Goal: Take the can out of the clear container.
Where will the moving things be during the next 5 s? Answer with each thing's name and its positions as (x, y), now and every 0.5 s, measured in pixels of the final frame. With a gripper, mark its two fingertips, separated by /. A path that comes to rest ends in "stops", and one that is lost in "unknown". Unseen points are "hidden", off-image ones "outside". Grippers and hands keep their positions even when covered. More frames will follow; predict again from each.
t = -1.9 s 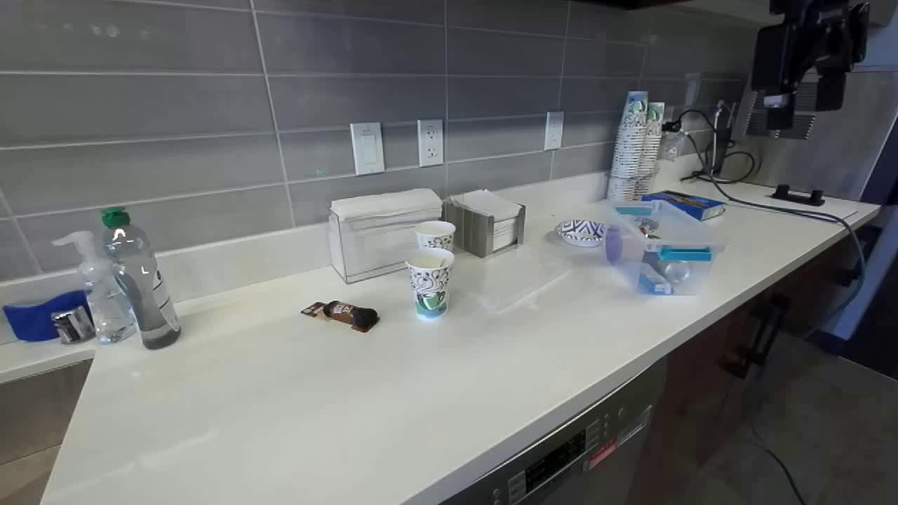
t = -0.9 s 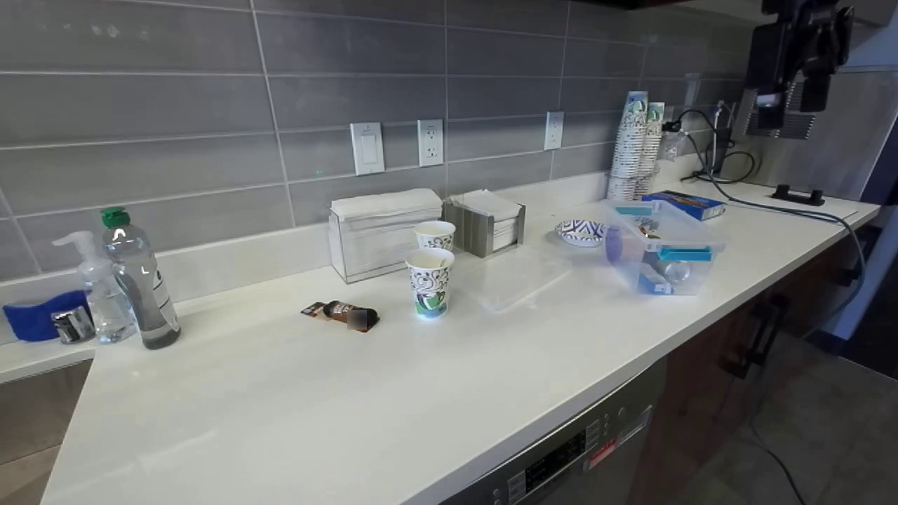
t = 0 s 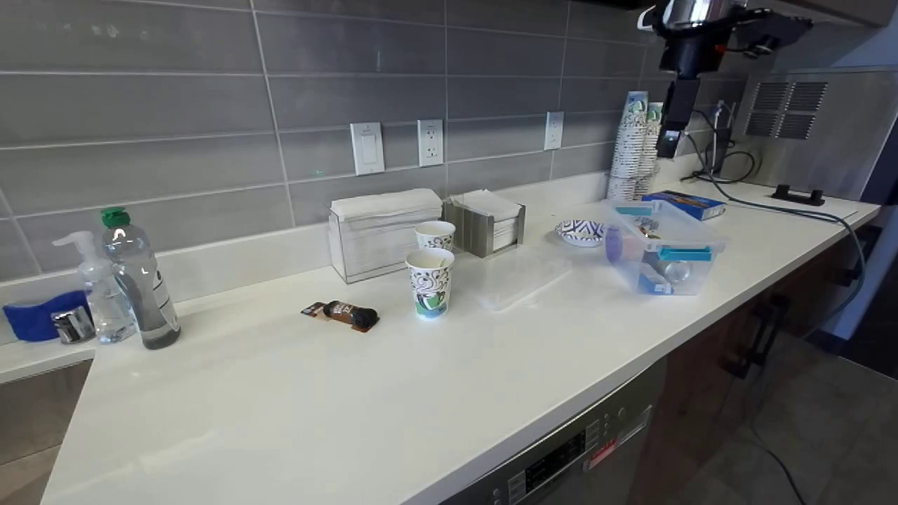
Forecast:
orange can with purple lid: (627, 247) (627, 247) (627, 247) (627, 247) (627, 247) (627, 247) (627, 247) (627, 247) (628, 246) (632, 228) (627, 204)
gripper: (663, 149)/(666, 157) (640, 163)/(661, 170) (637, 178)/(662, 188) (637, 187)/(659, 197) (631, 193)/(651, 205) (629, 219)/(645, 235) (616, 225)/(629, 244) (614, 230)/(628, 250) (617, 234)/(632, 252) (618, 217)/(633, 236) (619, 194)/(639, 206)

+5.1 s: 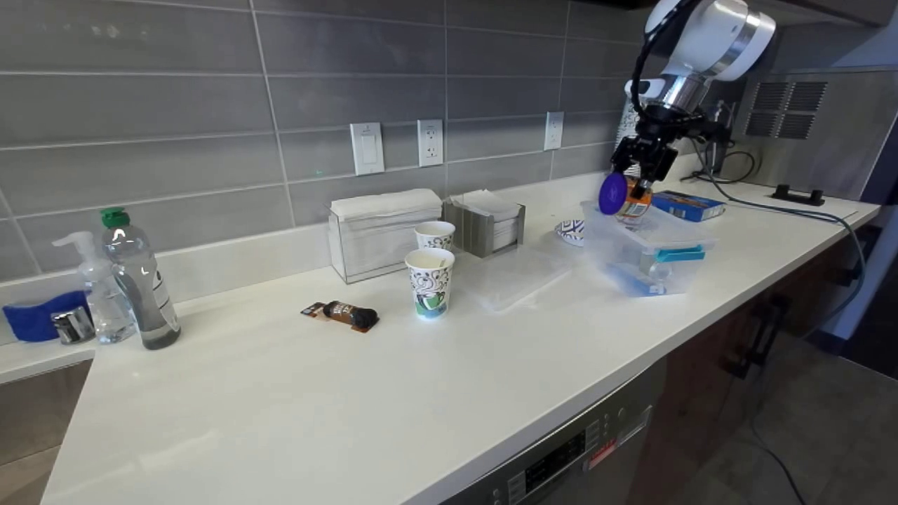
orange can with purple lid: (624, 198) (587, 201) (561, 244) (554, 256) (525, 264) (499, 261) (490, 261) (486, 262) (487, 261) (489, 261) (492, 265)
gripper: (612, 188)/(634, 198) (572, 194)/(603, 200) (541, 241)/(583, 252) (536, 247)/(580, 259) (510, 252)/(545, 271) (487, 248)/(514, 271) (479, 248)/(503, 271) (477, 250)/(500, 273) (477, 249)/(499, 271) (481, 247)/(503, 269) (487, 245)/(510, 269)

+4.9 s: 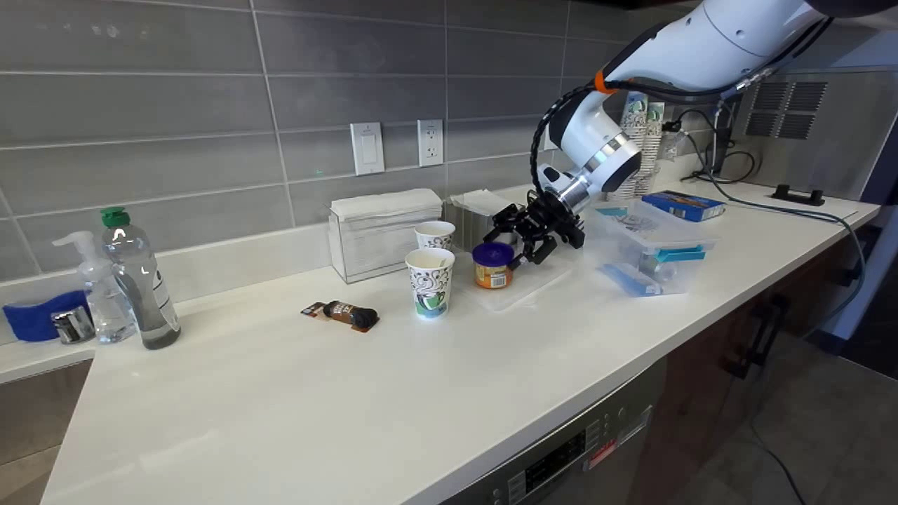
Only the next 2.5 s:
gripper: (486, 245)/(509, 269) (491, 242)/(516, 266) (489, 207)/(515, 229) (547, 179)/(573, 198) (652, 132)/(672, 151) (681, 110)/(697, 128)

